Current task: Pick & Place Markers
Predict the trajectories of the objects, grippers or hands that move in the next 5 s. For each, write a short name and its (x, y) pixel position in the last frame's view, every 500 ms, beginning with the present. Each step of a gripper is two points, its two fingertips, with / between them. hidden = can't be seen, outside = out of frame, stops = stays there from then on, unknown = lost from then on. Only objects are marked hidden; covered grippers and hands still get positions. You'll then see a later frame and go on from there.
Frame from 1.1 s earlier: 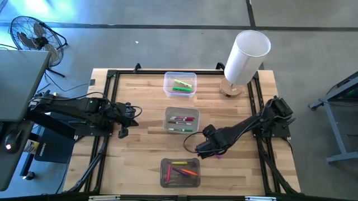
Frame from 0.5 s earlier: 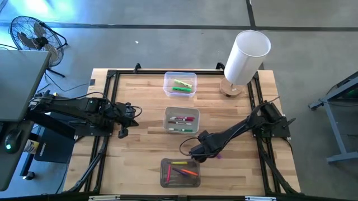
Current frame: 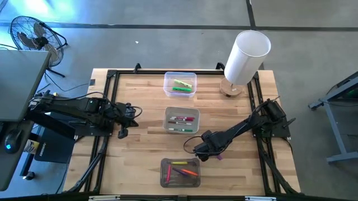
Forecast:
purple marker: (214, 152) hidden (212, 118) (198, 98) (178, 80) (180, 84) stops
robot's left gripper: (138, 126)/(138, 126) (138, 126)/(138, 126) (139, 125)/(139, 125) (140, 118)/(140, 118) (139, 112)/(139, 112) (138, 112)/(138, 112) (137, 112)/(137, 112) (136, 115)/(136, 115) (136, 115)/(136, 115) (138, 115)/(138, 115) (140, 114)/(140, 114)
robot's right gripper: (213, 152)/(215, 150) (213, 147)/(214, 146) (211, 133)/(212, 132) (197, 100)/(198, 98) (175, 82)/(176, 80) (178, 82)/(179, 79) (180, 84)/(181, 81) (181, 88)/(182, 85) (185, 107)/(185, 107) (206, 122)/(206, 122) (217, 124)/(217, 123)

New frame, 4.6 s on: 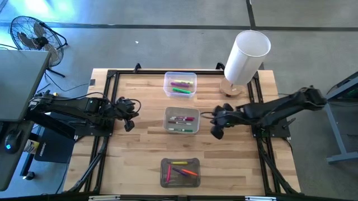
robot's left gripper: (139, 115)/(139, 115) (140, 114)/(140, 114) (147, 113)/(147, 113) (149, 117)/(149, 117) (145, 118)/(145, 118) (140, 126)/(140, 126) (141, 123)/(141, 123) stops
robot's right gripper: (210, 123)/(210, 123) (218, 123)/(218, 123) (222, 119)/(222, 119) (226, 116)/(226, 116) stops

